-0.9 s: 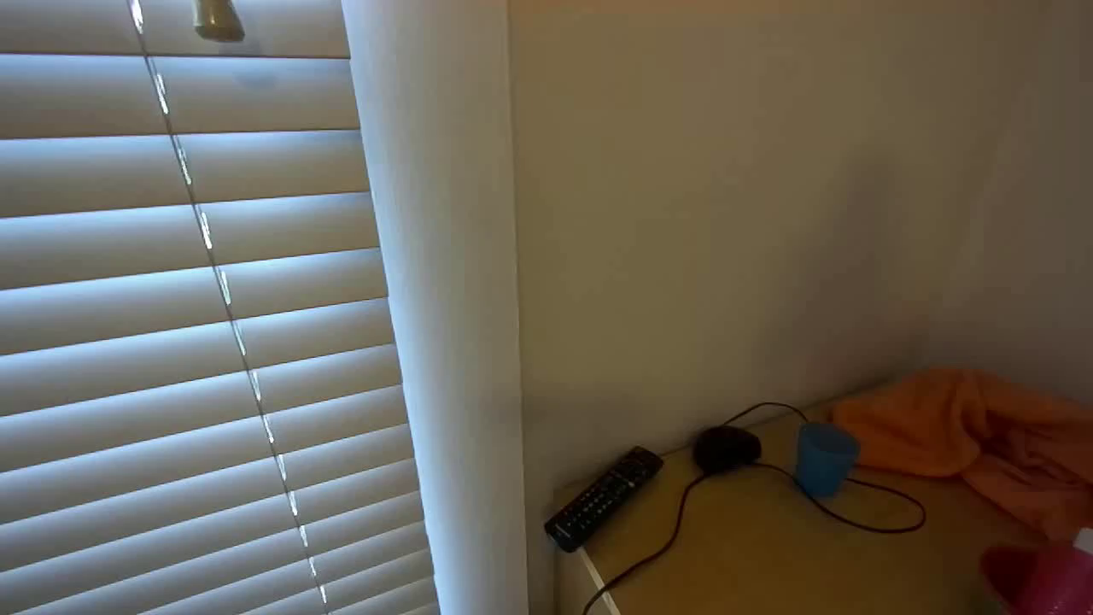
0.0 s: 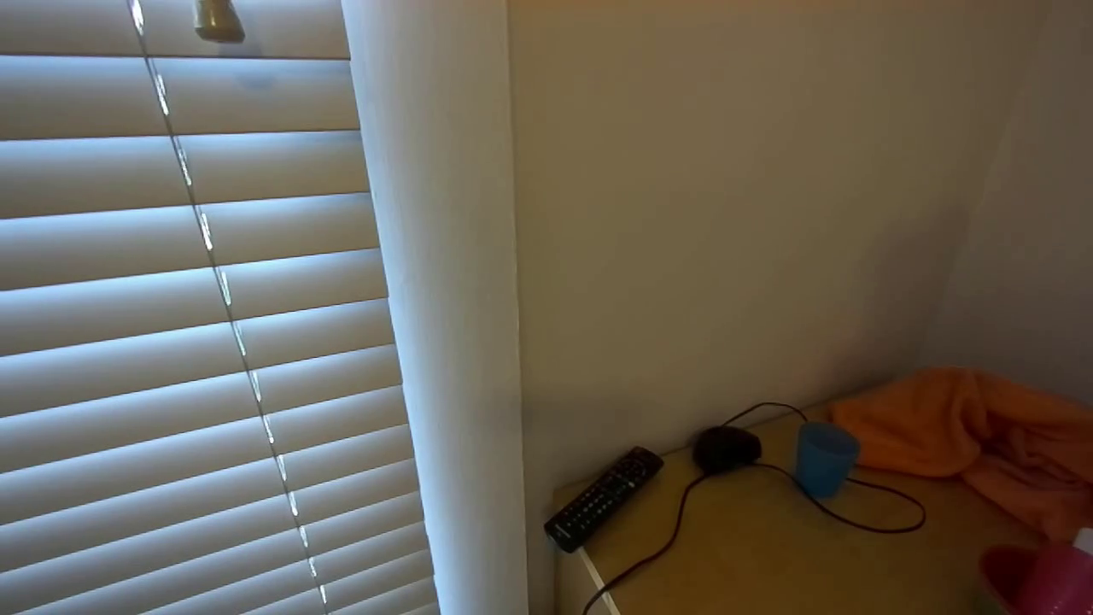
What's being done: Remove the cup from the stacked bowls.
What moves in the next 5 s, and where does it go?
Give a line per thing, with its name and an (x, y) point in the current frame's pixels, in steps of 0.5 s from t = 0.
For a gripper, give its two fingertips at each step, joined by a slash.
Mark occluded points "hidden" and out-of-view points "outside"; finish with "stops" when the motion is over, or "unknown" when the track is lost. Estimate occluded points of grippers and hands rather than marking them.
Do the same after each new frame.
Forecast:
pink plastic cup: (1055, 588) (1055, 588) (1055, 588) (1055, 588) (1055, 588) (1055, 588) (1055, 588) (1053, 588) (1042, 553) (1023, 487) (1022, 467)
robot gripper: outside outside outside outside outside outside (1082, 575)/(1078, 546) (1074, 572)/(1071, 553) (1058, 536)/(1055, 523) (1033, 471)/(1033, 459) (1027, 453)/(1029, 441)

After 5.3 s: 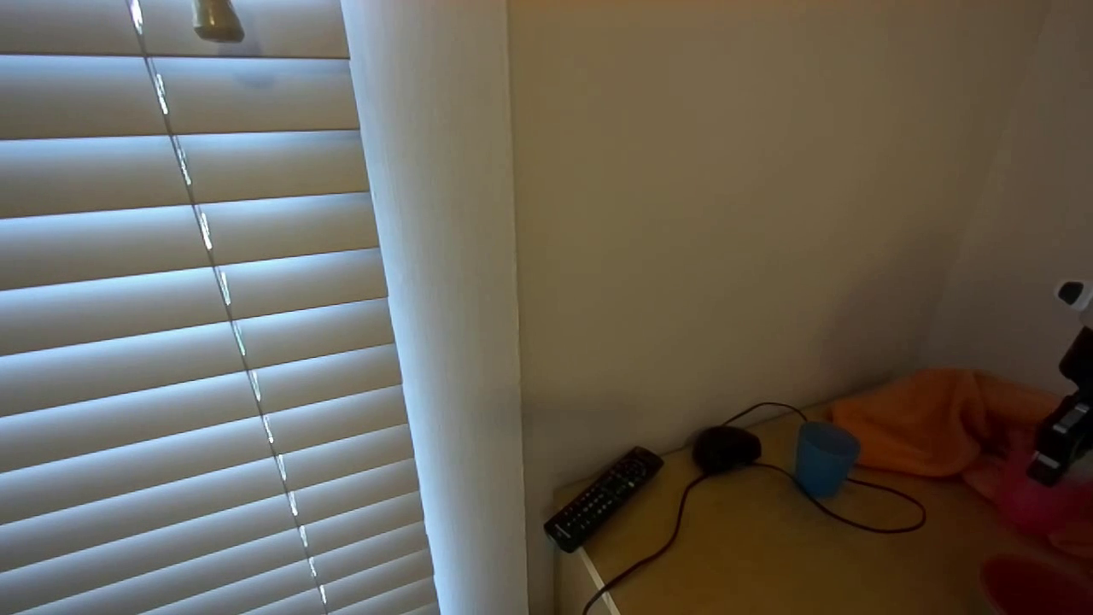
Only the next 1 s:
pink plastic cup: (1037, 494) (1007, 495) (980, 494)
robot gripper: (1038, 480)/(1042, 468) (1002, 482)/(1013, 472) (977, 485)/(987, 473)

